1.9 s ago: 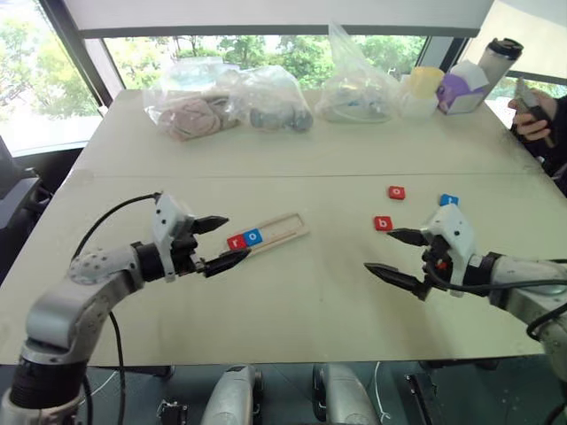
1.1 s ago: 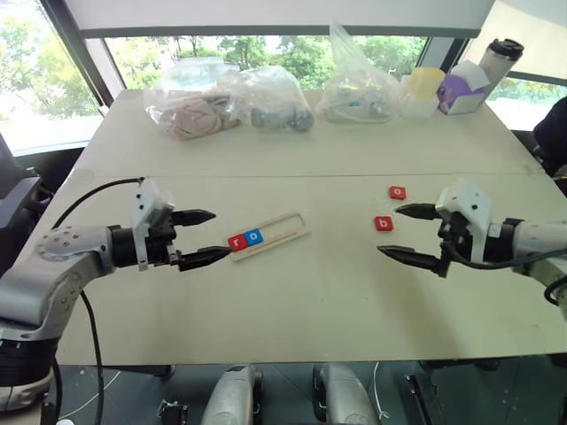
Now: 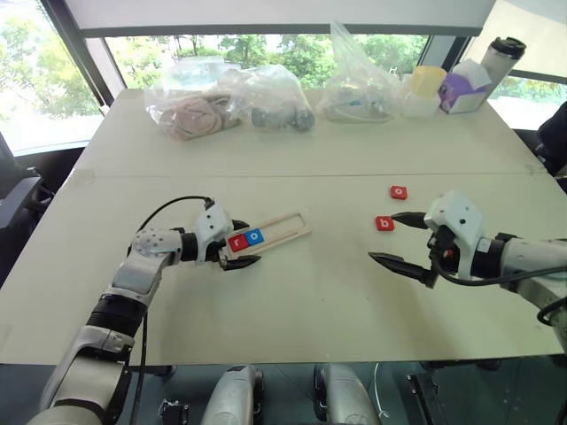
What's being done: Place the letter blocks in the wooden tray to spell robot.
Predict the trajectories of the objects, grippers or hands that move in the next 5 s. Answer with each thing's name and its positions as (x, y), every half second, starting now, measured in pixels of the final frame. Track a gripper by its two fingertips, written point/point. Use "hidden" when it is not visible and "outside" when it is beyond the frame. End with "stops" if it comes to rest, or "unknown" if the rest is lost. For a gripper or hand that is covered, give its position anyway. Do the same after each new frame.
wooden tray: (268, 236) (277, 243) (304, 259) (312, 260) (319, 261) (319, 262) (315, 261) stops
red letter r block: (238, 243) (248, 246) (273, 255) (280, 256) (287, 257) (287, 257) (283, 258) stops
blue letter o block: (254, 237) (266, 242) (293, 255) (299, 256) (305, 257) (305, 258) (301, 258) stops
red letter b block: (384, 223) (384, 223) (386, 224) (386, 224) (386, 224) (384, 223) (379, 222) (376, 222) (388, 246) (394, 263) (394, 264)
left gripper: (250, 226)/(261, 257) (256, 232)/(265, 261) (284, 240)/(286, 273) (284, 234)/(287, 269) (285, 229)/(287, 265) (258, 205)/(269, 243) (247, 202)/(262, 239) (245, 203)/(261, 239) (247, 206)/(262, 243) (252, 210)/(267, 247) (254, 212)/(268, 249)
right gripper: (391, 217)/(368, 253) (393, 215)/(371, 252) (397, 214)/(373, 250) (400, 210)/(373, 244) (402, 205)/(373, 237) (405, 211)/(370, 219) (400, 217)/(368, 219) (387, 220)/(366, 220) (397, 245)/(379, 247) (403, 260)/(384, 262) (411, 247)/(377, 249)

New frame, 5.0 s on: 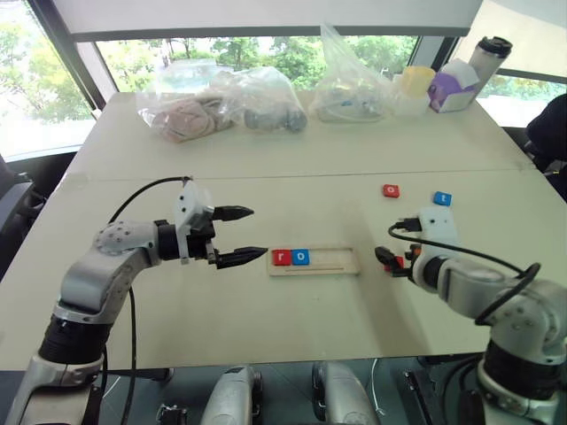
red letter b block: (394, 264) (392, 264) (395, 264) (395, 264) (386, 256) (335, 241) (321, 247) (321, 253) (319, 256) (318, 254) (318, 251)
left gripper: (254, 212)/(268, 249) (258, 207)/(272, 245) (255, 209)/(269, 248) (253, 209)/(268, 249) (252, 210)/(267, 249) (255, 224)/(265, 267) (254, 238)/(257, 284) (252, 242)/(255, 289) (252, 237)/(255, 284) stops
right gripper: (411, 247)/(377, 249) (413, 265)/(411, 306) (400, 251)/(403, 290) (394, 250)/(394, 282) (385, 246)/(387, 267) (333, 232)/(336, 250) (320, 237)/(322, 256) (320, 244)/(321, 262) (318, 246)/(319, 265) (319, 238)/(320, 262) (319, 229)/(321, 259)

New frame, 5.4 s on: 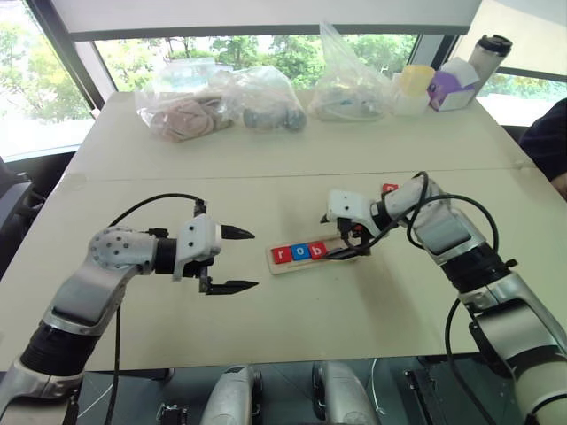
right gripper: (320, 222)/(322, 257) (318, 223)/(317, 257) (325, 219)/(328, 253) (324, 223)/(327, 256) (320, 223)/(321, 258) (318, 222)/(317, 257) (322, 220)/(321, 254) (329, 216)/(327, 249) (322, 214)/(321, 248) (324, 214)/(323, 247) (350, 180)/(338, 212)

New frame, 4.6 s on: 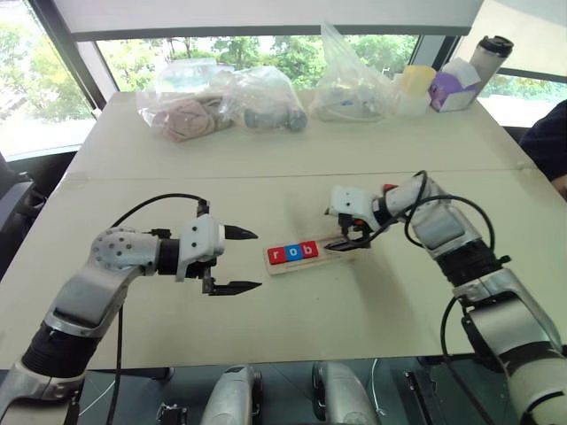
red letter o block: (391, 190) (390, 190) (388, 189) (387, 189) (380, 187) (374, 188) (382, 219) (387, 244) (389, 248) stops
left gripper: (259, 236)/(262, 284) (257, 230)/(261, 277) (260, 229)/(264, 275) (266, 205)/(274, 252) (263, 197)/(276, 240) (261, 203)/(273, 246) (262, 208)/(271, 252) (263, 212)/(270, 257) (261, 219)/(265, 264) (260, 225)/(260, 271) (260, 227)/(260, 273)
right gripper: (324, 213)/(323, 247) (359, 179)/(344, 207) (406, 177)/(372, 179) (402, 187)/(369, 188) (393, 185)/(364, 188) (383, 187)/(364, 189) (392, 219)/(373, 222) (398, 246)/(379, 249) (396, 226)/(377, 245) (391, 224)/(381, 259) (390, 229)/(384, 260)

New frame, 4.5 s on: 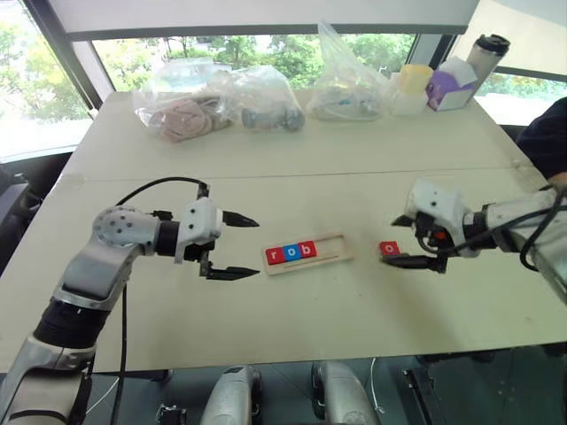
red letter o block: (389, 250) (390, 250) (390, 250) (389, 248) (354, 229) (326, 236) (324, 242) stops
right gripper: (391, 224)/(381, 259) (390, 229)/(384, 260) (389, 234)/(387, 261) (391, 239)/(390, 257) (356, 220)/(357, 238) (326, 227)/(328, 245) (324, 233)/(327, 250) (323, 232)/(328, 253) (319, 219)/(329, 252) (322, 200)/(326, 235) (323, 202)/(325, 237)

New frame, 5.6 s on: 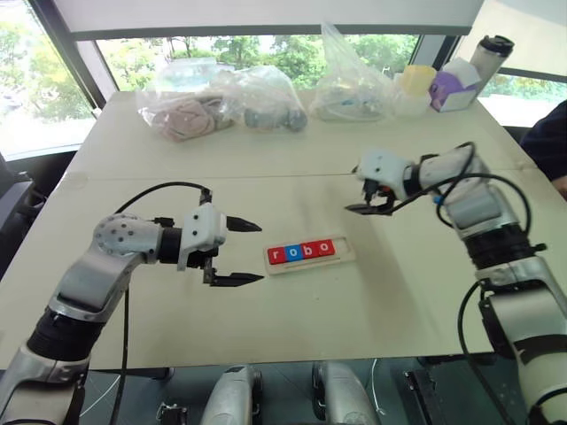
blue letter t block: (442, 199) (439, 198) (439, 197) (434, 197) (416, 197) (399, 226) (396, 244) (397, 242) (393, 246) stops
left gripper: (262, 229)/(265, 277) (272, 221)/(276, 268) (286, 193)/(296, 239) (286, 195)/(297, 241) (288, 197)/(298, 245) (288, 201)/(297, 249) (288, 205)/(295, 253) (287, 208)/(294, 258) (288, 209)/(295, 257) (288, 210)/(295, 259) (285, 212)/(291, 261)
right gripper: (352, 172)/(345, 208) (413, 173)/(392, 186) (453, 191)/(422, 193) (443, 195)/(419, 198) (422, 193)/(407, 202) (406, 221)/(394, 233) (402, 241)/(390, 251) (406, 243)/(384, 249) (401, 236)/(375, 253) (396, 228)/(392, 264) (389, 228)/(393, 264)

